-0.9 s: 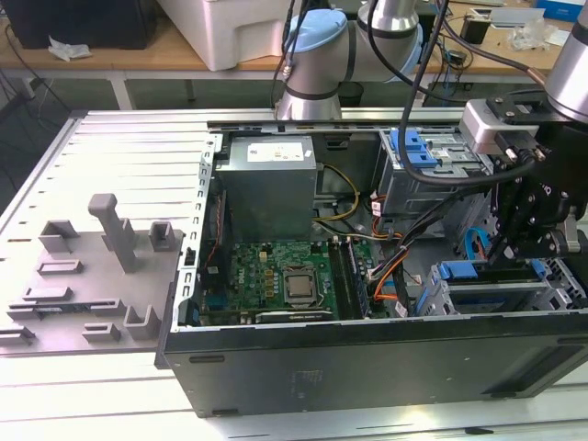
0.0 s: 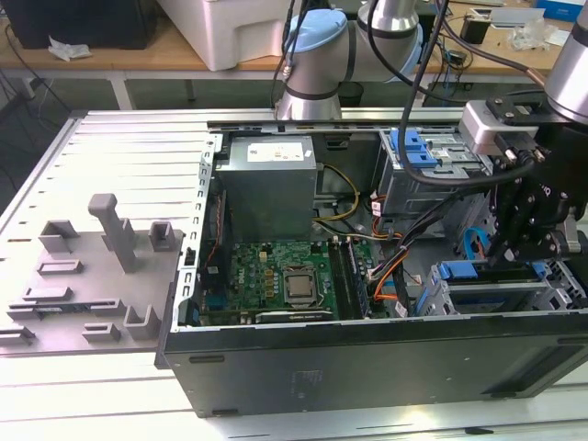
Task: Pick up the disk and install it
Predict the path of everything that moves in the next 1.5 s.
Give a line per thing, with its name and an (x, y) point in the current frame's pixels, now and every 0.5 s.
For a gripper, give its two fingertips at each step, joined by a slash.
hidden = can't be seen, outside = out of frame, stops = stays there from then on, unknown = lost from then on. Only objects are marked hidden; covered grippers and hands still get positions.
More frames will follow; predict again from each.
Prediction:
gripper: (497, 258)/(499, 262) (495, 253)/(502, 267) (496, 250)/(504, 264) (498, 239)/(506, 254)

